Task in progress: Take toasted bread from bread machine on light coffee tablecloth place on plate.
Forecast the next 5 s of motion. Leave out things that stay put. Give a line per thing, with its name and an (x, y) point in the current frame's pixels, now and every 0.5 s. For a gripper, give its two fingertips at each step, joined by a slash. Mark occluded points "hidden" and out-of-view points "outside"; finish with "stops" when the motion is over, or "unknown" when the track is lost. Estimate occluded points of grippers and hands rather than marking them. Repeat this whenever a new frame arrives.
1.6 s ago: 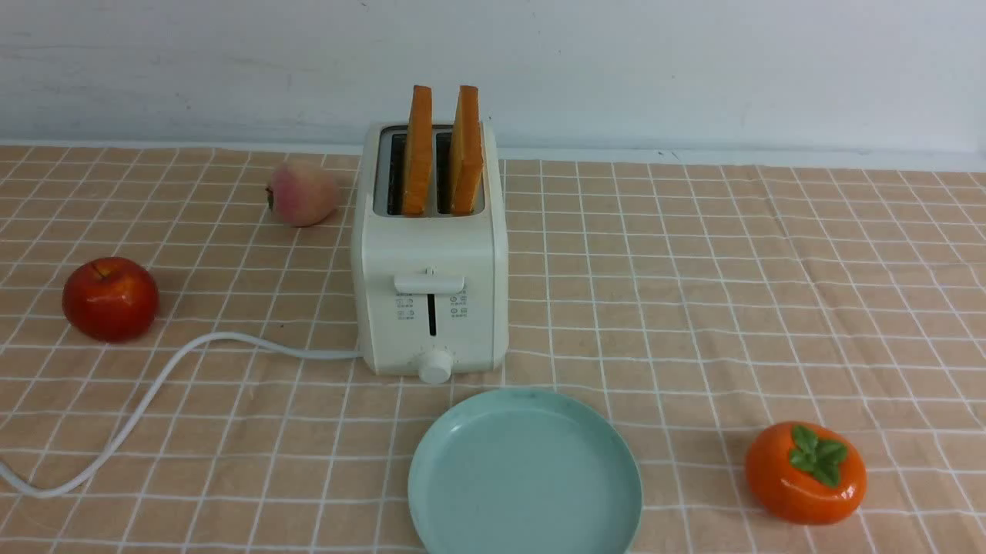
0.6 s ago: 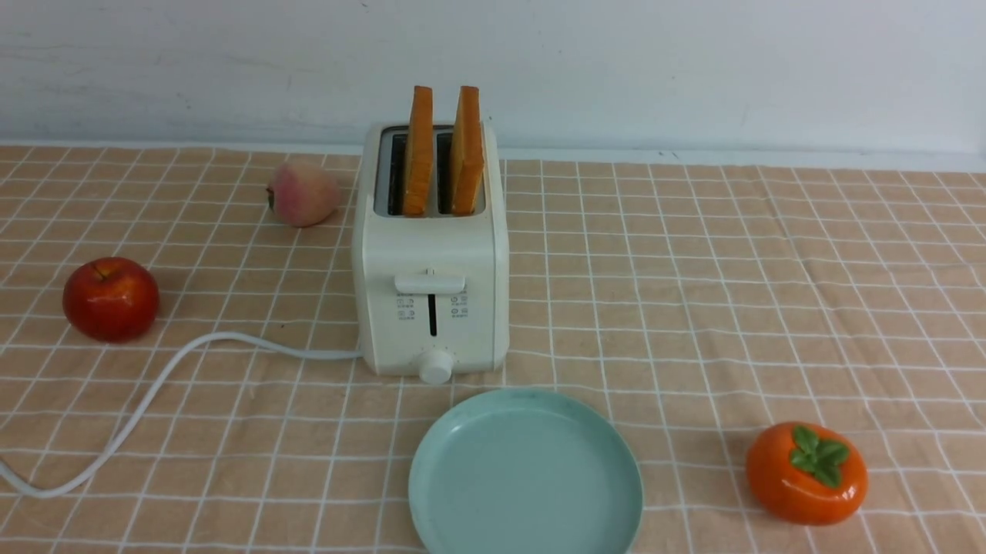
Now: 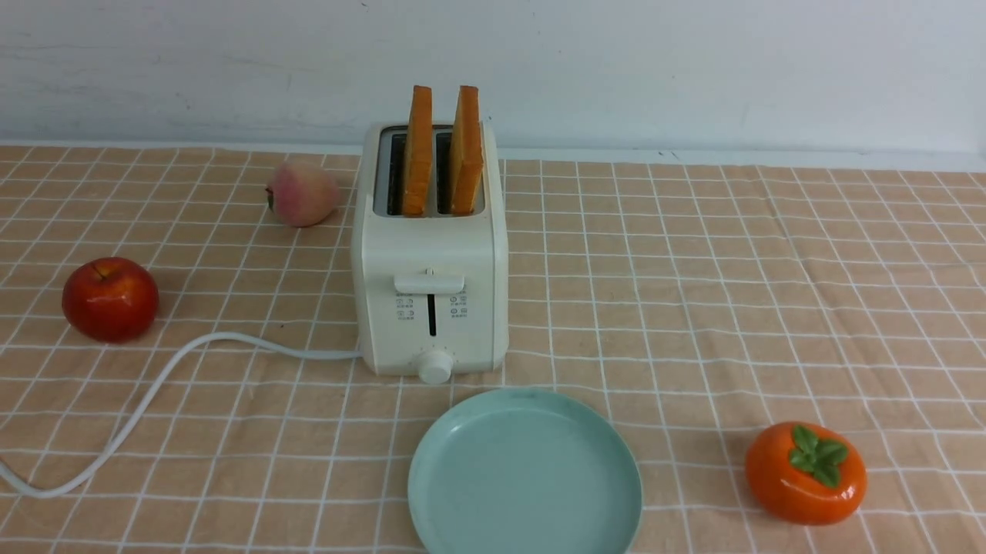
robot's left gripper: outside outside outside outside outside outside outside outside (108, 310)/(150, 294) (139, 394)/(182, 382) (123, 422)/(167, 411)
robot's right gripper: outside outside outside outside outside outside outside (941, 299)/(978, 307) (717, 223)/(742, 225) (578, 158)/(598, 164) (460, 112)/(496, 113)

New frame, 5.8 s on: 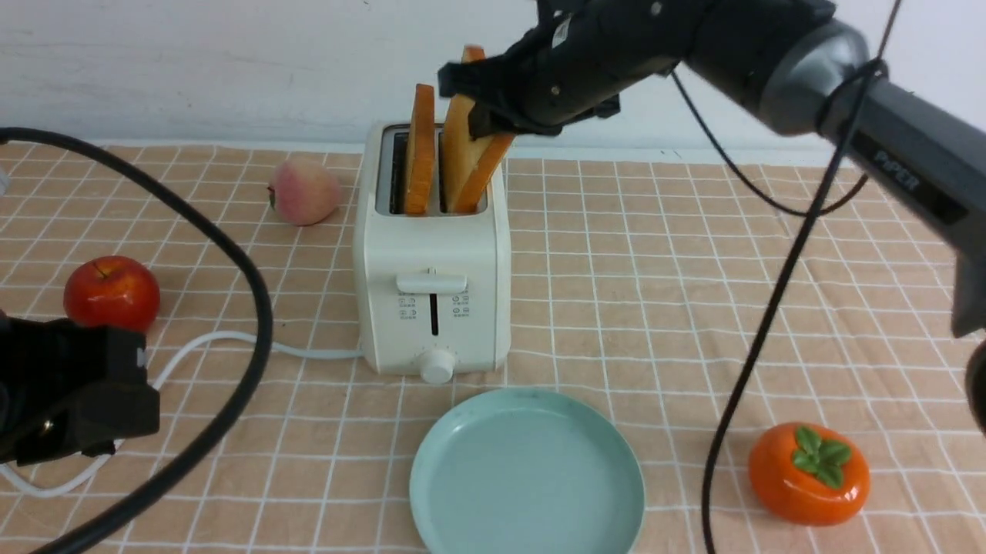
toast slice: (476, 134) (821, 68) (601, 327) (513, 458) (535, 483) stops
toast slice: (417, 154) (417, 154) (417, 154) (417, 154) (417, 154) (417, 154) (417, 154) (415, 154) (354, 80) (465, 271) (553, 441)
robot's left gripper: (105, 422)/(150, 411) (106, 427)/(151, 415) (111, 428)/(156, 416) (113, 432)/(158, 420) (190, 357)/(228, 341) (385, 137)/(446, 124) (402, 136)/(461, 135) (404, 151)/(448, 150) (337, 12)/(351, 12) (467, 221)/(482, 220) (523, 455)/(533, 451)
robot's right gripper: (475, 127)/(490, 128) outside (595, 370)/(607, 374) (514, 444)/(539, 449) (655, 347)/(719, 339) (764, 231)/(839, 220) (772, 250)/(846, 237) (780, 249)/(854, 232) (785, 249)/(860, 231) (792, 250)/(868, 230) (792, 250)/(868, 230)

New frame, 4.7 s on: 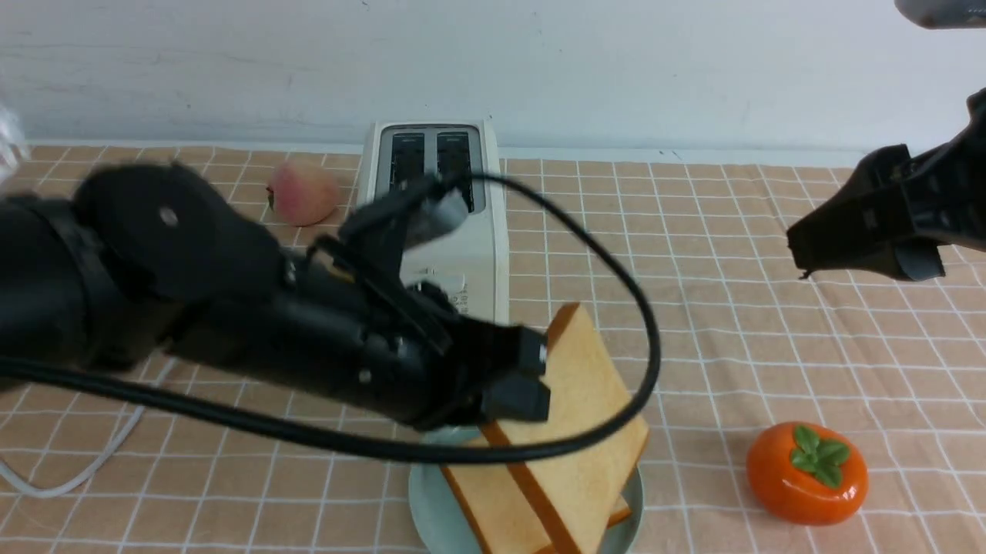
toast slice: (565, 431) (545, 448) (527, 467) stops
robot's left gripper: (532, 406)/(543, 404) (507, 439)/(520, 435) (435, 415)/(510, 422) (226, 351)/(226, 351) (96, 474)/(96, 474) outside outside outside outside outside outside
robot's right gripper: (792, 250)/(868, 230) (792, 254)/(867, 234) (790, 251)/(861, 233) (940, 150)/(940, 150) outside outside outside outside stops

